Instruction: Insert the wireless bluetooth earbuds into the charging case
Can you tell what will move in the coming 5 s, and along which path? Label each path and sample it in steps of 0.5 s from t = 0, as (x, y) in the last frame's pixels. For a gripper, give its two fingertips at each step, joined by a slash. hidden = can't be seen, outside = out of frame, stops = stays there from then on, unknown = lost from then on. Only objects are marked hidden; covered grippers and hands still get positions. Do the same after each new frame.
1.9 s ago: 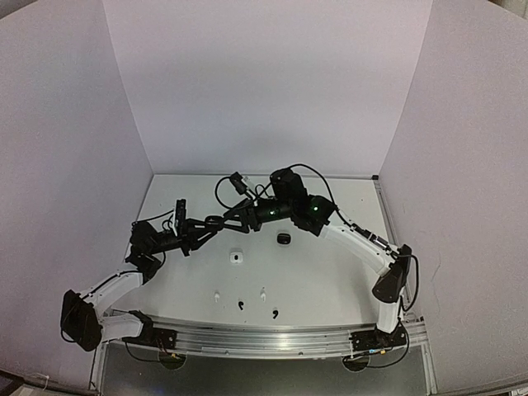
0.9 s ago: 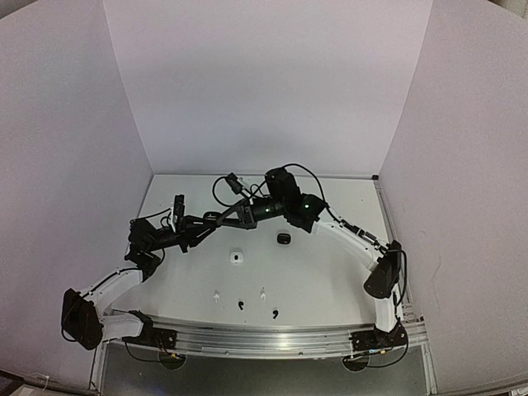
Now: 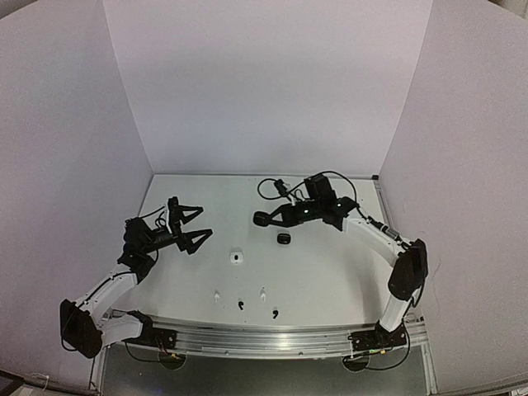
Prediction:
black charging case: (262, 219) (323, 233) (332, 236) stops
black charging case: (284, 238) (284, 238) (284, 238) (284, 238) (284, 238) (284, 238) (284, 238) (284, 238) (268, 222) (248, 201) (226, 202)
left gripper: (204, 209)/(213, 232) (205, 216)/(215, 238) (209, 218)/(219, 238) (209, 217)/(220, 237) (210, 217)/(220, 237) (210, 218)/(220, 237) (208, 219)/(220, 239) (208, 219)/(219, 239) (208, 218)/(218, 236) (207, 218)/(216, 232) (206, 211)/(213, 222)
right gripper: (266, 217)/(265, 223) (325, 230)/(326, 235) (335, 233)/(336, 238) (336, 233)/(337, 238) (336, 230)/(341, 235) (308, 220)/(305, 233) (290, 225)/(287, 242) (286, 231)/(283, 246) (269, 215)/(268, 227) (249, 194)/(248, 204) (229, 194)/(227, 205)

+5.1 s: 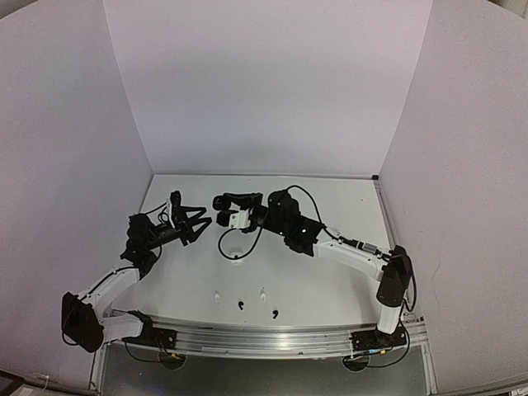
black charging case: (221, 203) (217, 207) (214, 208) (214, 209) (215, 213) (218, 221) (221, 231) stops
left gripper: (206, 210)/(212, 219) (207, 206)/(212, 215) (210, 206)/(212, 212) (210, 208)/(213, 213) (212, 212)/(214, 217) (215, 219)/(216, 224) (218, 228)/(220, 235) (220, 230)/(221, 237) stops
right gripper: (224, 195)/(223, 206) (219, 199)/(219, 211) (217, 199)/(216, 211) (216, 199)/(214, 214) (217, 201)/(214, 224) (222, 207)/(219, 233) (230, 216)/(227, 240) (226, 216)/(223, 238) (226, 215)/(222, 237) (229, 211)/(224, 232) (232, 205)/(226, 226)

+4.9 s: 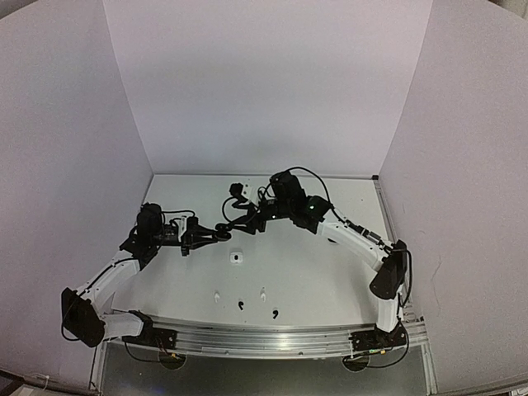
black charging case: (223, 233) (222, 230) (222, 228) (215, 221) (207, 221) (200, 221) (194, 221) (196, 222) (197, 223) stops
left gripper: (220, 233)/(221, 239) (220, 230)/(222, 237) (219, 228)/(222, 234) (213, 223)/(216, 229) (205, 223)/(209, 229) (198, 223)/(202, 229) (193, 223)/(197, 229) (194, 224)/(199, 230) (195, 225)/(200, 232) stops
right gripper: (232, 205)/(226, 226) (231, 205)/(225, 224) (230, 204)/(224, 222) (237, 206)/(237, 210) (247, 241)/(258, 244) (257, 276)/(279, 278) (264, 303)/(294, 304) (265, 307)/(289, 308) (266, 311)/(284, 312) (269, 312)/(281, 313) (261, 297)/(268, 298)

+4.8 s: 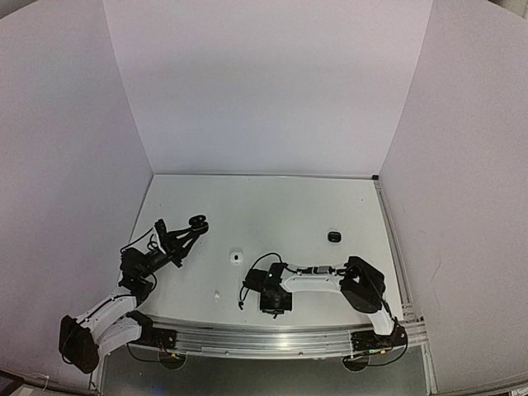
right gripper: (271, 313)/(280, 313) (240, 265)/(244, 267) (210, 229)/(210, 232) (205, 226)/(205, 230) (207, 223)/(207, 227) (208, 222)/(208, 226) (207, 221)/(207, 226) (207, 221)/(207, 225) (205, 221)/(205, 225) stops

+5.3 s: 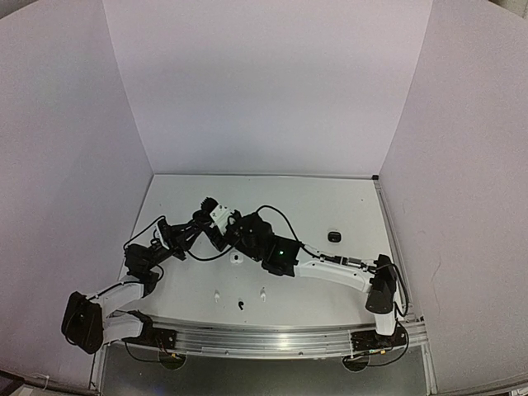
black charging case: (201, 219) (199, 215) (188, 212) (183, 218) (182, 224) (182, 224) (182, 224) (184, 226) stops
left gripper: (199, 222)/(203, 229) (196, 218)/(201, 224) (186, 216)/(192, 221) (181, 221)/(187, 226) (179, 228)/(186, 232) (179, 228)/(186, 232) (179, 228)/(186, 232) (181, 230)/(187, 235) stops
right gripper: (201, 224)/(201, 229) (205, 213)/(207, 216) (241, 278)/(253, 278) (231, 298)/(260, 297) (231, 305)/(254, 304) (234, 305)/(249, 304) (233, 298)/(240, 299) (210, 269)/(214, 270) (187, 239)/(188, 242) (180, 230)/(181, 234) (182, 231)/(183, 234)

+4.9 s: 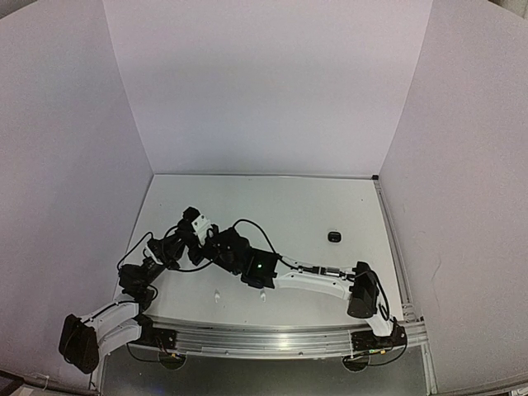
black charging case: (185, 229) (187, 225) (187, 225) (187, 225) (186, 225) (185, 224) (185, 223) (184, 222) (185, 221) (187, 222) (197, 233)
left gripper: (182, 232)/(187, 237) (185, 229)/(191, 234) (185, 229)/(191, 234) (184, 229)/(190, 234) (183, 229)/(189, 234) (183, 228)/(188, 233) (182, 227)/(188, 232) (182, 226)/(187, 231) (182, 225)/(188, 230) (185, 225)/(190, 231) (193, 236)/(198, 242)
right gripper: (182, 232)/(182, 235) (188, 226)/(189, 229) (188, 226)/(188, 229) (186, 227)/(187, 230) (185, 227)/(186, 230) (185, 227)/(186, 230) (185, 227)/(185, 230) (184, 226)/(185, 230) (184, 226)/(184, 230) (186, 229)/(183, 233) (197, 227)/(194, 231)

